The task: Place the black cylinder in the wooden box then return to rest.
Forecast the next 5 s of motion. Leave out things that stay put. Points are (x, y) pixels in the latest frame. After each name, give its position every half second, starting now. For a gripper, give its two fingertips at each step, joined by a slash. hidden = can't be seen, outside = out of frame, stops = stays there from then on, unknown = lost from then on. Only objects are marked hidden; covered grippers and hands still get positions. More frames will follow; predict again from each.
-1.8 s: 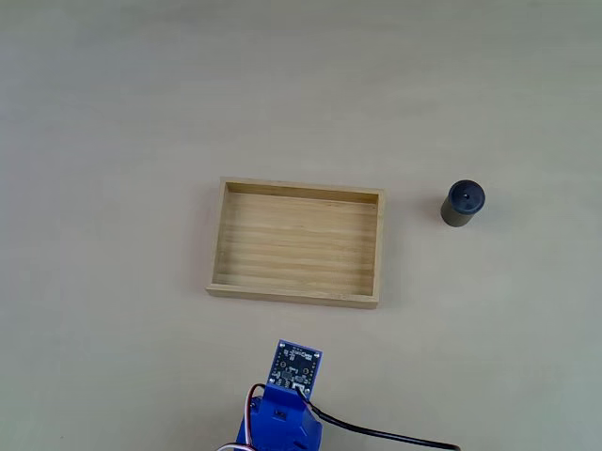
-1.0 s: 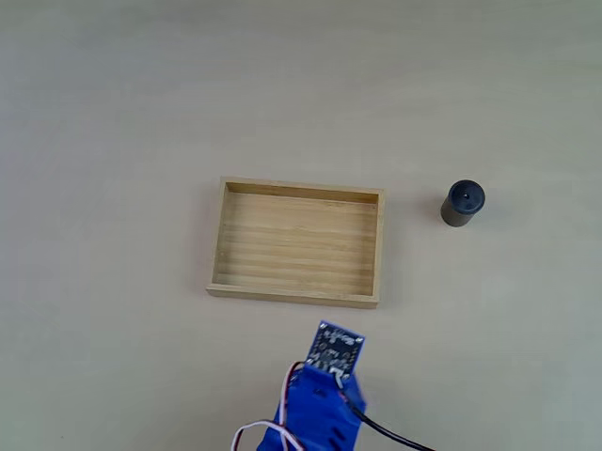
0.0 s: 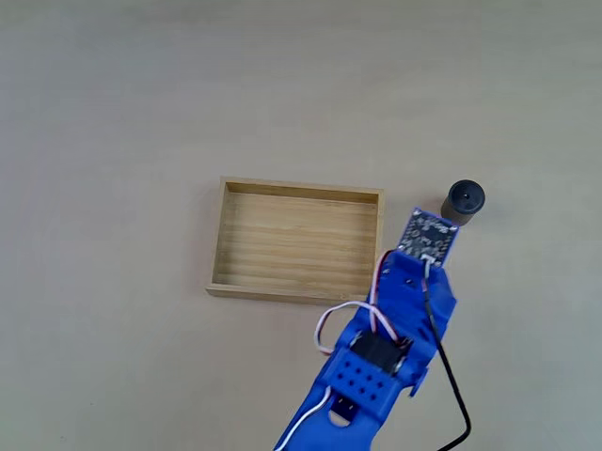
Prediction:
blue robot gripper: (421, 249)/(434, 254) (422, 217)/(470, 232) (433, 202)/(481, 221) (436, 193)/(485, 212) (439, 185)/(488, 205) (440, 185)/(485, 203) (442, 185)/(483, 200) (445, 182)/(484, 196) (450, 175)/(489, 189) (394, 178)/(435, 189) (327, 194)/(370, 201)

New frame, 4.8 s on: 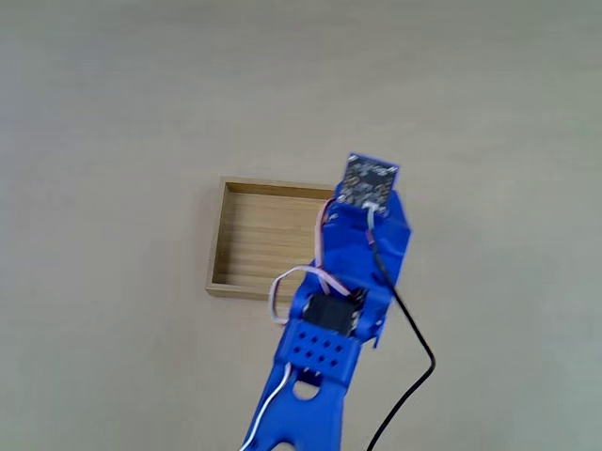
black cylinder: hidden (310, 235) (303, 236) (295, 237) (297, 239) hidden hidden hidden (299, 241) stops
blue robot gripper: (351, 180)/(394, 190) (291, 213)/(335, 217) (284, 218)/(325, 220) (277, 222)/(315, 223) (280, 223)/(318, 224) (282, 224)/(322, 225) (262, 221)/(321, 225) (268, 205)/(333, 209) (256, 247)/(322, 253) (245, 318)/(295, 325) (265, 351)/(288, 355)

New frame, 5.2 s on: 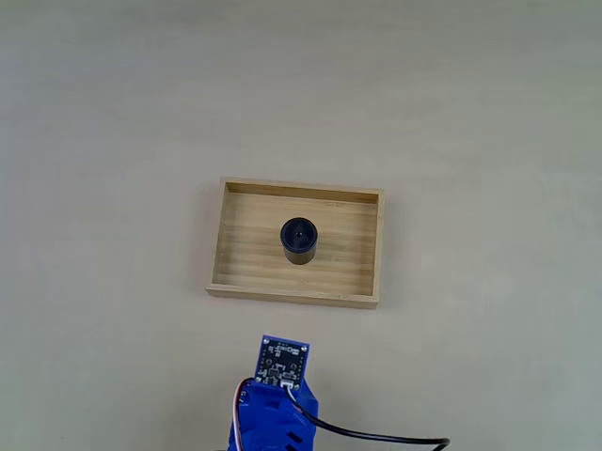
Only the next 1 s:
blue robot gripper: (274, 365)/(285, 366) (270, 384)/(280, 385) (270, 386)/(280, 387)

